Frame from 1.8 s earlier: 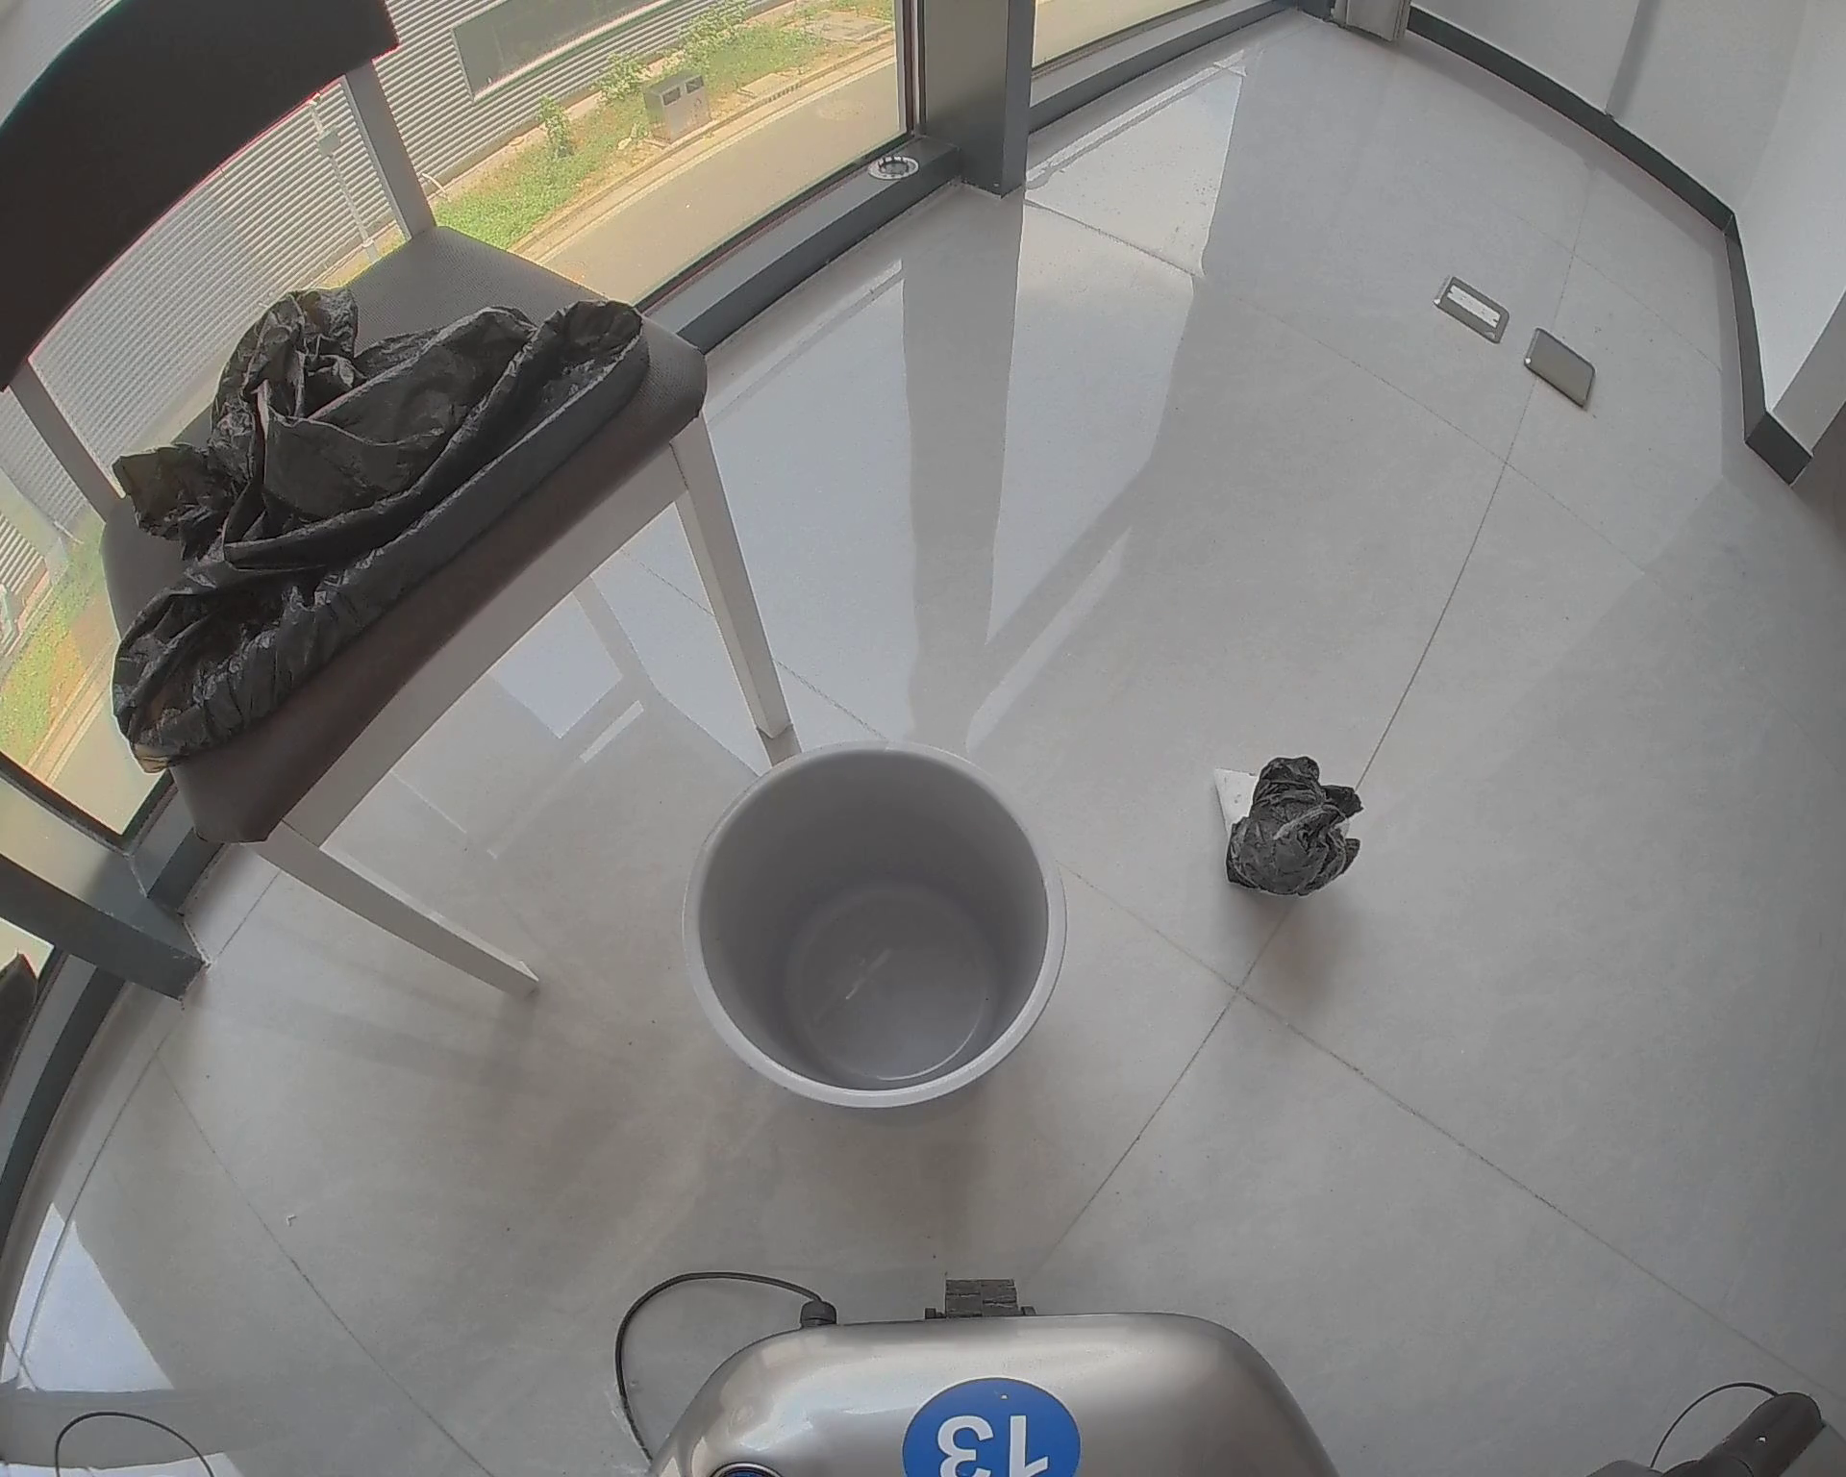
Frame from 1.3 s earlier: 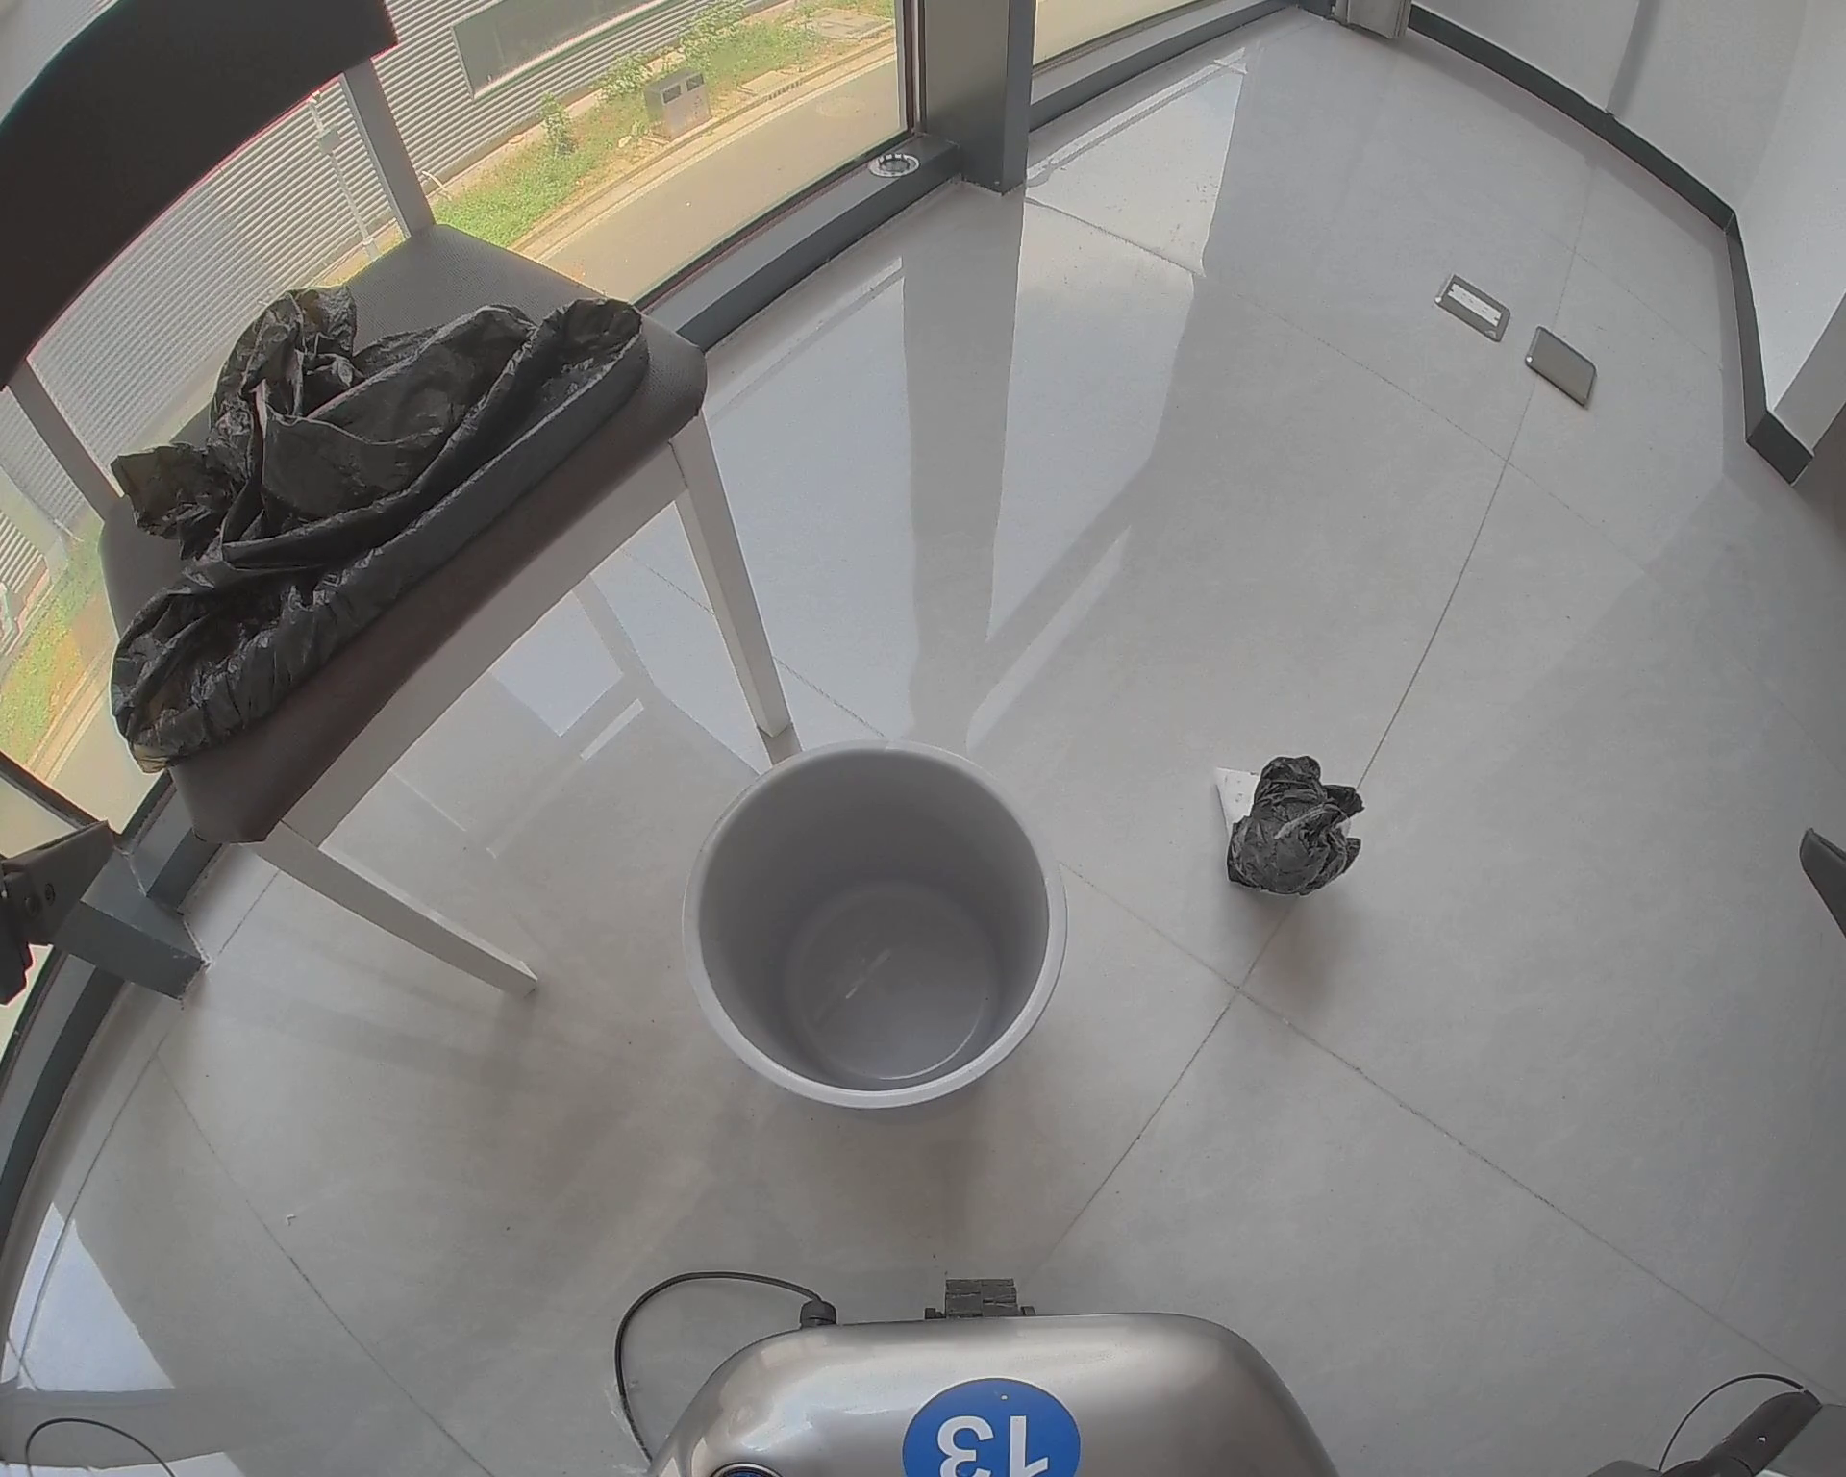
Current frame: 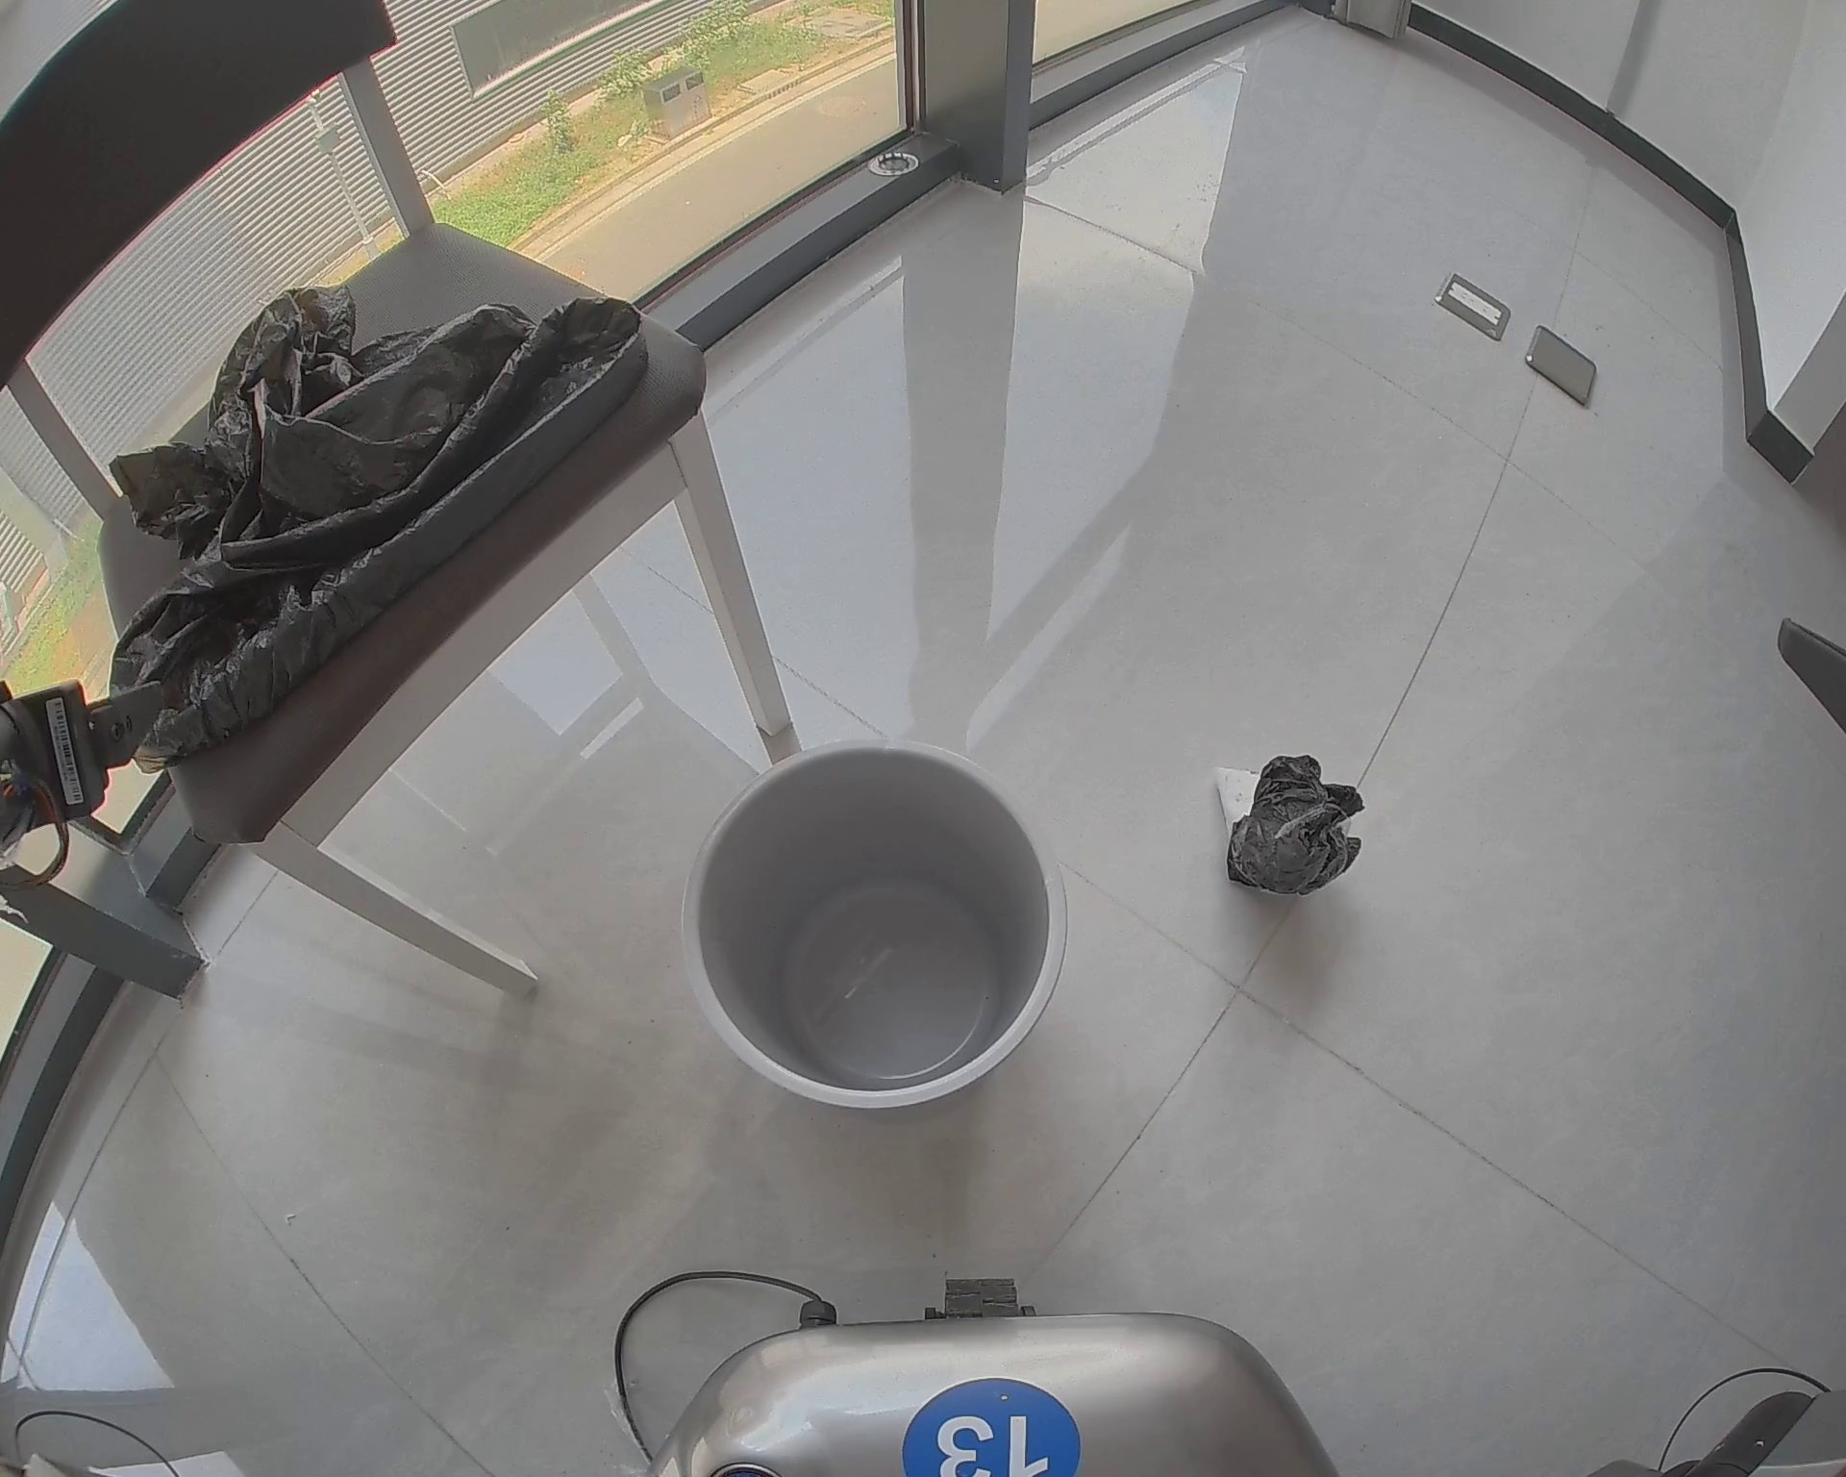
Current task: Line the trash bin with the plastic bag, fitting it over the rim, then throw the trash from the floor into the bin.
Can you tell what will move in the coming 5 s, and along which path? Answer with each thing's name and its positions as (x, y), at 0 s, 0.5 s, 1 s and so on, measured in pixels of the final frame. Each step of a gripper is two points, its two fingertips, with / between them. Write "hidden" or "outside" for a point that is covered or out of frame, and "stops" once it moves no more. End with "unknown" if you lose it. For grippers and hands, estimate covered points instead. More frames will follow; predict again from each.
black plastic bin bag: (352, 505) (352, 505) (352, 505) (349, 509) (343, 519) (416, 480) (476, 447) (544, 381) (613, 315) (679, 269) (743, 237)
robot's left gripper: (33, 732)/(157, 706) (62, 710)/(186, 685) (76, 709)/(199, 683) (141, 726)/(162, 722) (153, 739)/(159, 739) (189, 645)/(196, 644) (261, 517)/(268, 516) (309, 227)/(316, 222) (392, 44)/(402, 37) outside outside
robot's right gripper: (1787, 634)/outside (1799, 626)/outside (1811, 623)/outside (1817, 626)/outside (1812, 646)/outside (1788, 686)/outside (1671, 714)/(1763, 665) (1483, 752)/(1596, 678) (1263, 722)/(1419, 635) (1128, 687)/(1293, 595) (970, 682)/(1146, 587)

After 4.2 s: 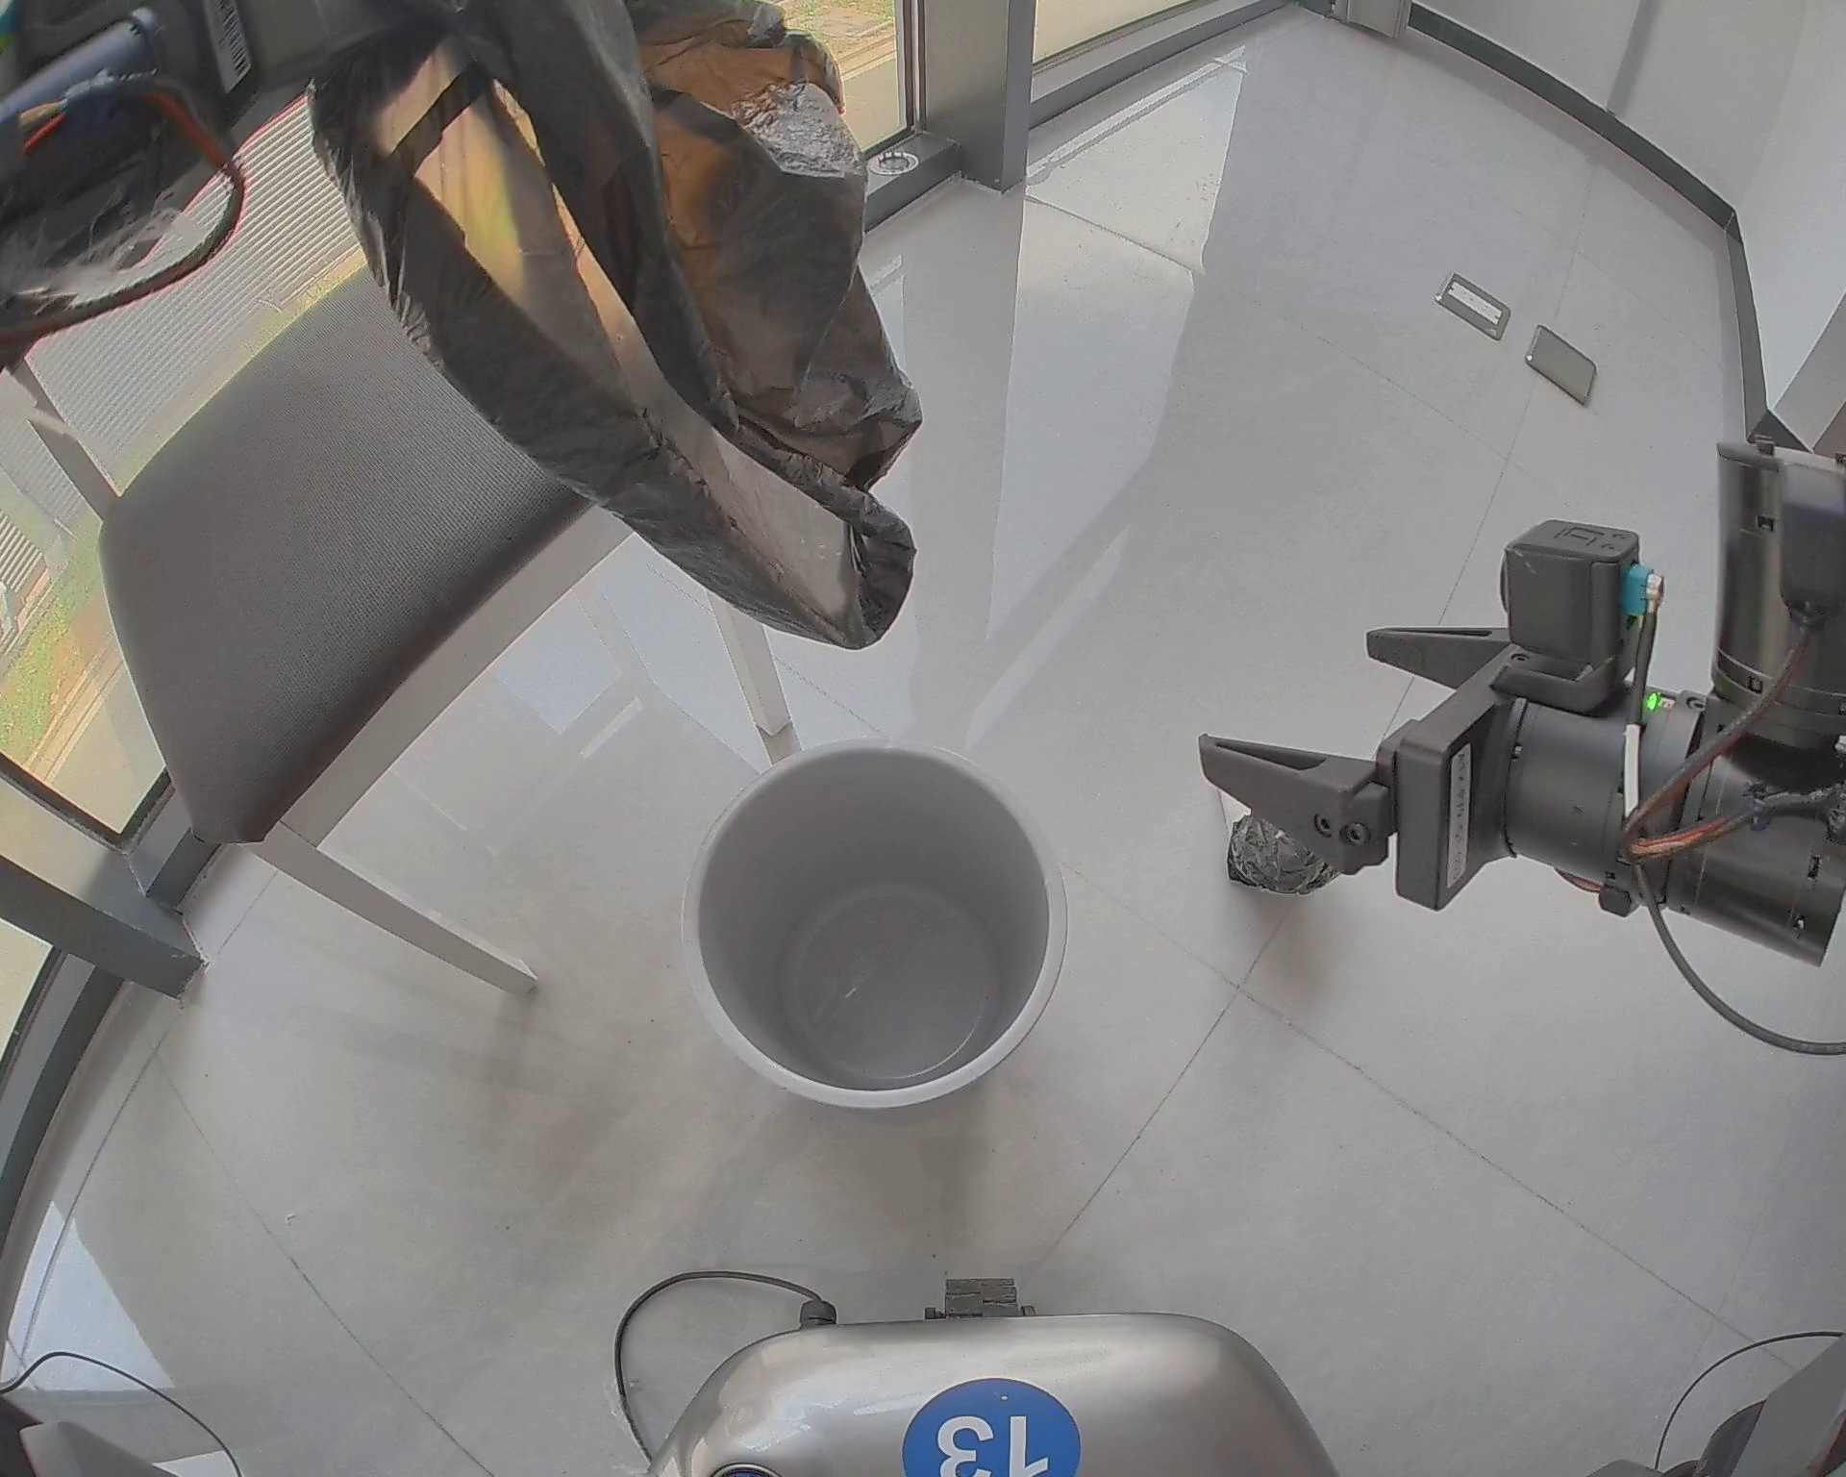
black plastic bin bag: (640, 288) (704, 256) (772, 235) (836, 248) (816, 237) (816, 242) (865, 283) (788, 708) (690, 1026) (780, 1066) (905, 1015)
robot's left gripper: (436, 3)/outside outside outside outside outside outside outside (486, 593)/(498, 596) (312, 981)/(321, 988) (493, 1012)/(503, 1017) (720, 971)/(730, 973)
robot's right gripper: (1209, 751)/(1371, 654) (1048, 683)/(1221, 586) (957, 644)/(1129, 559) (956, 498)/(1124, 441) (903, 480)/(1077, 422) (924, 473)/(1010, 443) (1052, 575)/(1060, 571) (1163, 880)/(1170, 874) (1033, 1201)/(1040, 1194) (1090, 1234)/(1096, 1228) (1167, 1127)/(1172, 1123)

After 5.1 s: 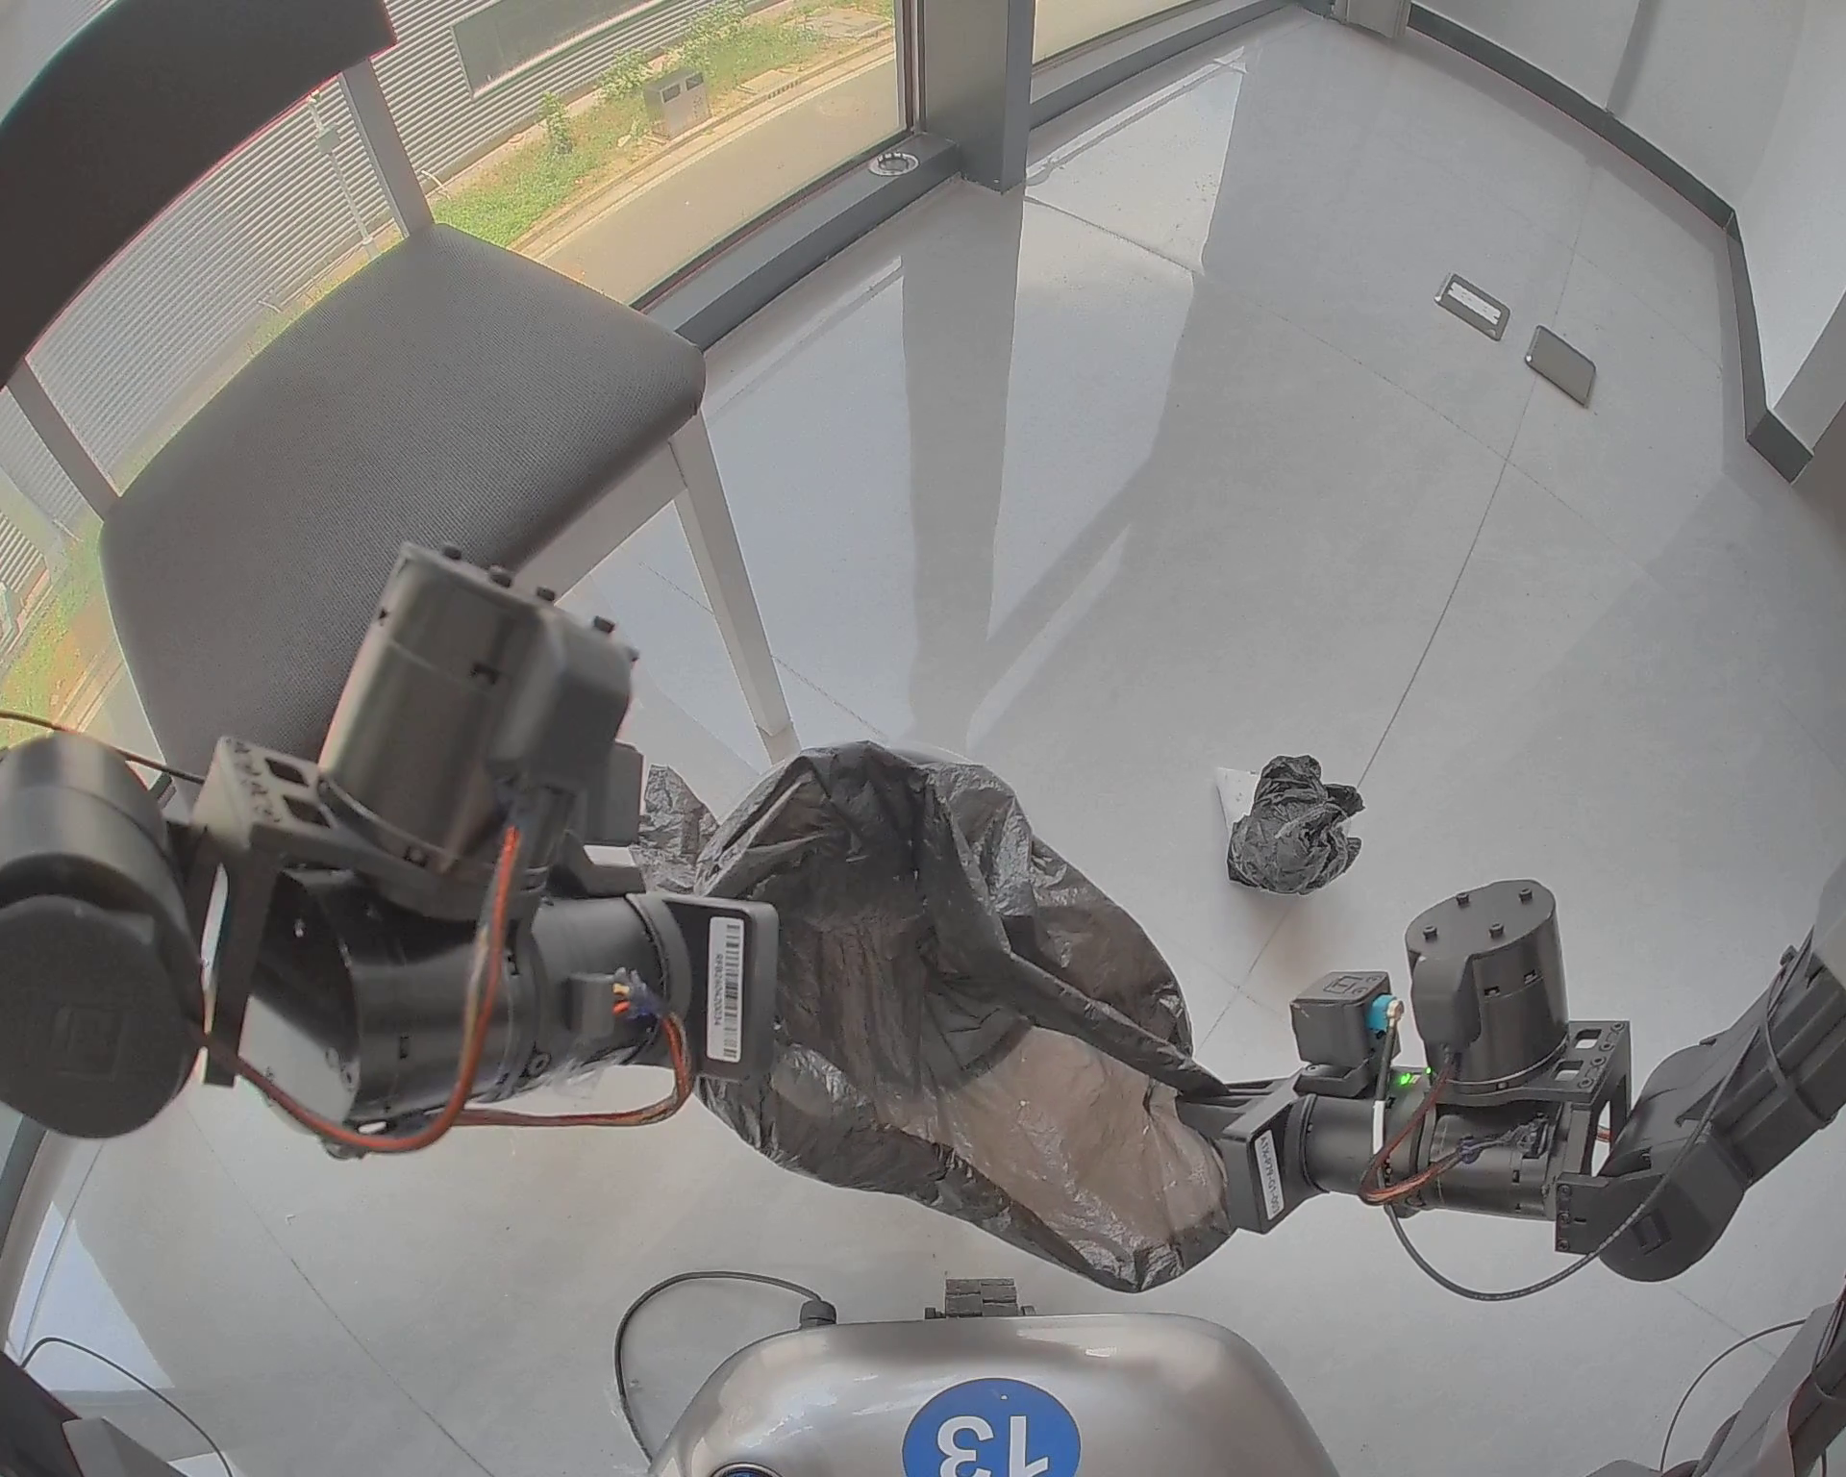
black plastic bin bag: (929, 1004) (987, 969) (969, 946) (926, 934) (898, 915) (894, 889) (889, 862) (888, 850) (893, 848) (894, 873) (888, 894)
robot's left gripper: (738, 959)/(749, 960) (821, 988)/(831, 988) (775, 954)/(784, 952) (684, 921)/(692, 920) (649, 887)/(656, 885) (660, 844)/(667, 842) (675, 818)/(682, 815) (668, 807)/(676, 805) (668, 802)/(676, 800) (642, 869)/(649, 867) (551, 916)/(701, 874)
robot's right gripper: (1182, 1109)/(1188, 1105) (1200, 1031)/(1206, 1027) (1171, 990)/(1177, 986) (1125, 955)/(1131, 952) (1076, 896)/(1082, 893) (1107, 854)/(1113, 852) (1090, 855)/(1095, 853) (1090, 822)/(1096, 820) (1035, 835)/(1158, 803) (1031, 823)/(1161, 786) (1014, 838)/(1150, 791)

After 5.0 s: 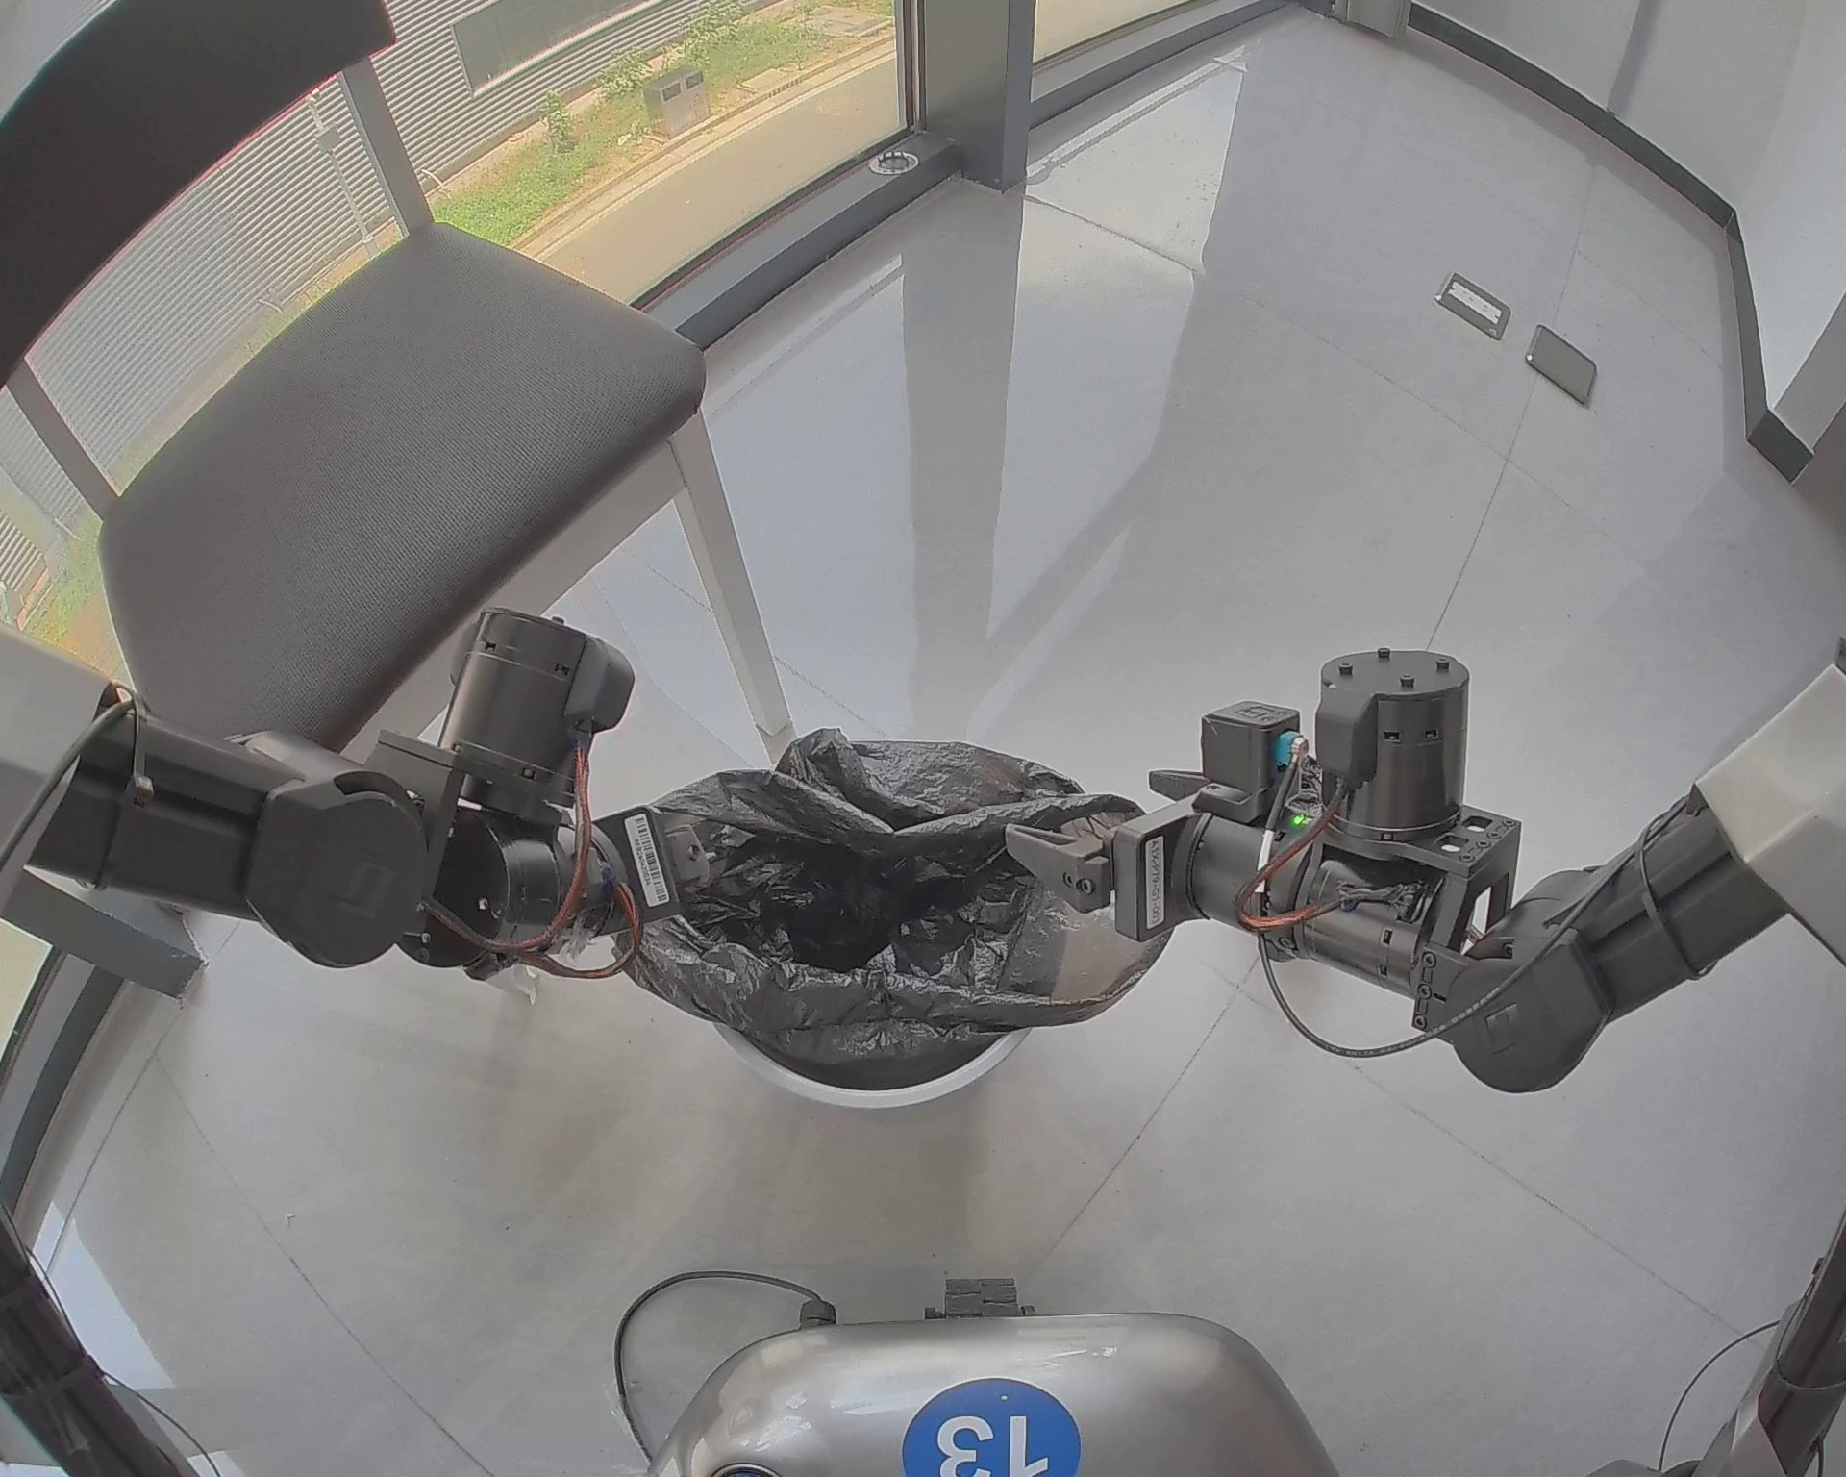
robot's left gripper: (551, 916)/(701, 874) (525, 890)/(694, 878) (524, 847)/(710, 905) (648, 703)/(876, 684) (480, 962)/(685, 1103) (567, 891)/(794, 1008) (652, 925)/(908, 849) (583, 1137)/(825, 594) (330, 1258)/outside outside (371, 1162)/(394, 1252)
robot's right gripper: (1014, 838)/(1150, 791) (976, 907)/(1105, 804) (996, 958)/(1122, 844) (1028, 982)/(1157, 868) (1028, 1016)/(1158, 894) (1020, 1046)/(1150, 921) (1007, 1056)/(1140, 934) (999, 1050)/(1134, 933) (999, 1046)/(1135, 933) (996, 1039)/(1132, 930) (954, 987)/(1092, 879)

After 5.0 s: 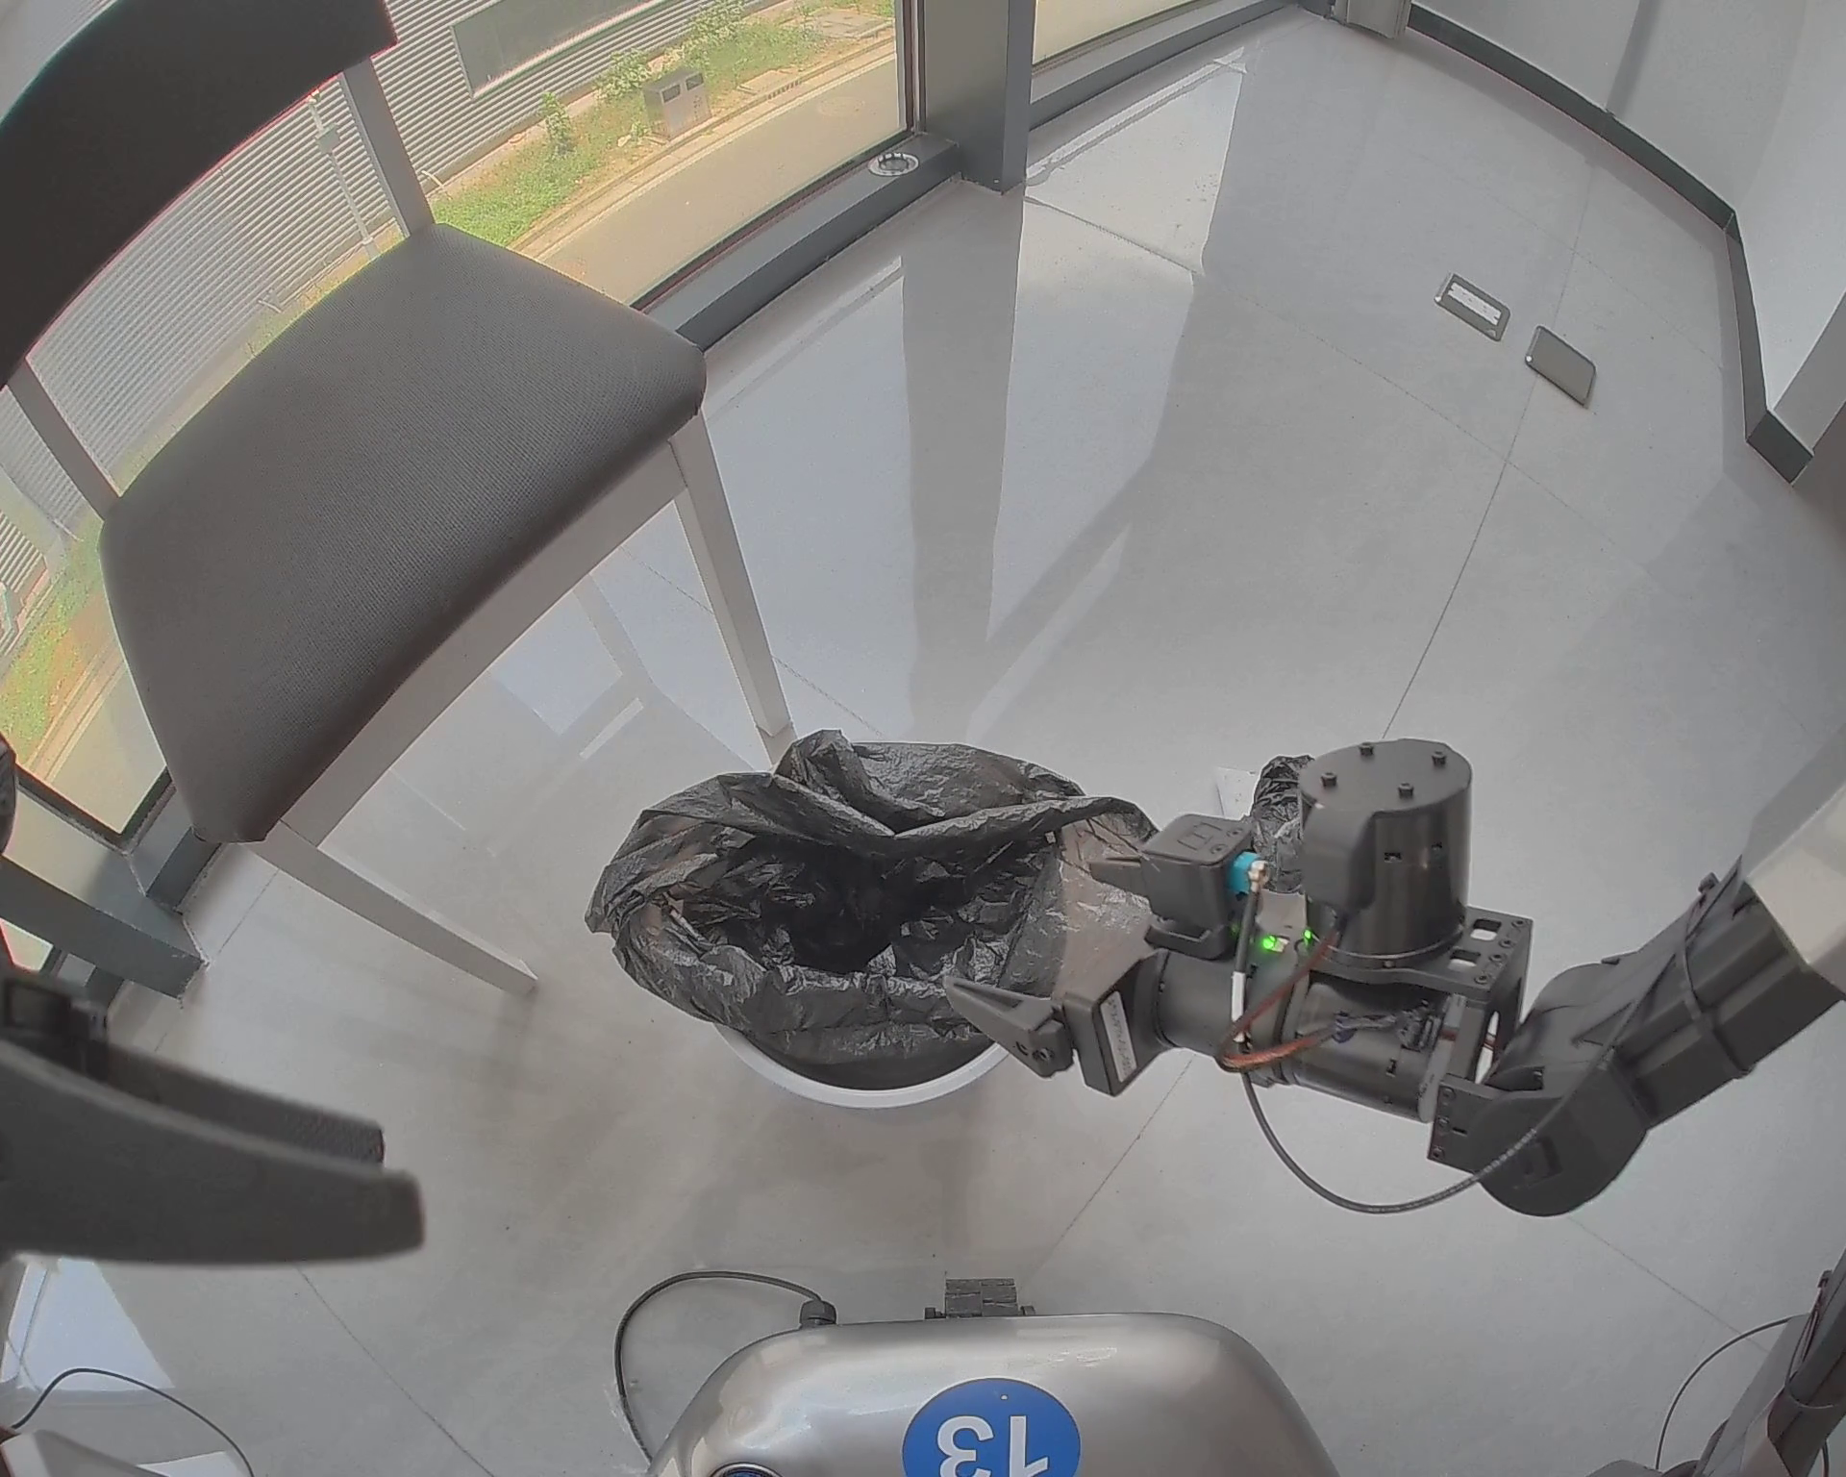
black plastic bin bag: (886, 897) (886, 897) (886, 897) (886, 897) (886, 895) (888, 885) (900, 848) (896, 853) stops
robot's left gripper: (371, 1162)/(394, 1252) (338, 980)/(464, 1055) (342, 945)/(473, 1001) (355, 906)/(493, 946) (353, 878)/(489, 906) (343, 888)/(472, 922) (314, 916)/(432, 962) (301, 934)/(412, 989) (304, 950)/(418, 1004) (331, 936)/(445, 987) (365, 897)/(490, 934)
robot's right gripper: (954, 987)/(1092, 879) (921, 903)/(1019, 756) (950, 873)/(1024, 723) (931, 866)/(1002, 722) (932, 843)/(974, 755) (952, 765)/(956, 758) (974, 651)/(977, 644) (940, 701)/(995, 597) (887, 716)/(971, 580) (829, 1016)/(918, 884) (820, 1024)/(907, 894)

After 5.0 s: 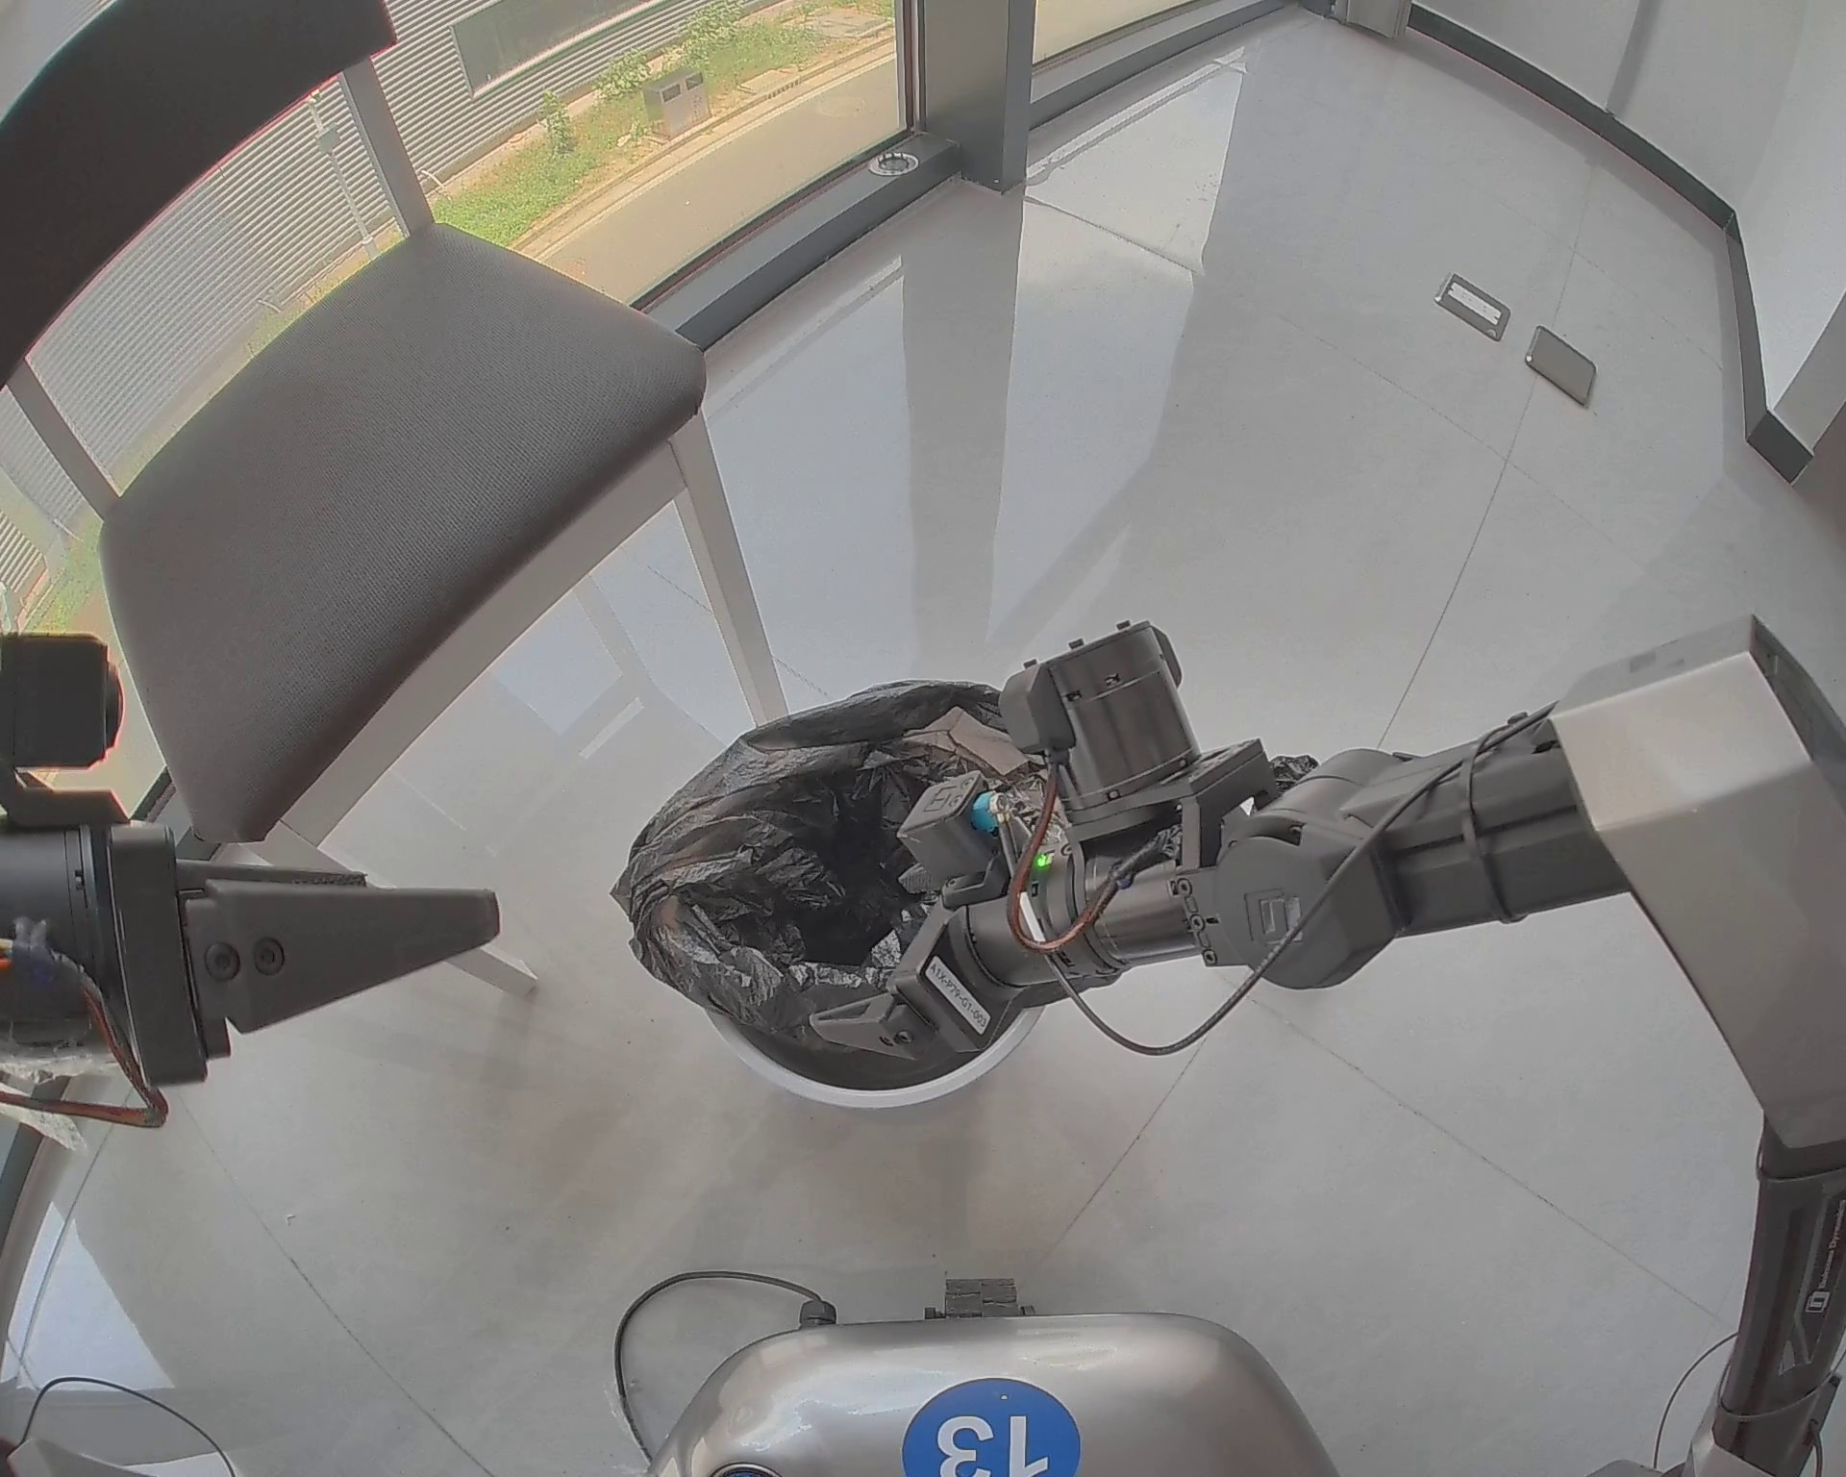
black plastic bin bag: (894, 863) (894, 863) (891, 865) (871, 876) (866, 885) (865, 890) (867, 905) (870, 917) (871, 916) (871, 914) (892, 933)
robot's left gripper: (365, 897)/(490, 934) (372, 887)/(500, 919) (373, 888)/(500, 921) (378, 893)/(502, 929) (374, 892)/(497, 928) (373, 896)/(496, 933) (374, 892)/(496, 928) (371, 891)/(493, 925) (364, 883)/(484, 910) (409, 868)/(540, 889) (442, 876)/(581, 894)
robot's right gripper: (820, 1024)/(907, 894) (816, 1043)/(899, 922) (835, 1059)/(882, 981) (816, 1041)/(819, 1035) (766, 1087)/(769, 1080) (731, 1168)/(790, 1026) (704, 1230)/(761, 1091) (688, 1273)/(743, 1139) (681, 1146)/(762, 1009) (885, 1186)/(967, 1058) (950, 1133)/(1033, 1023)

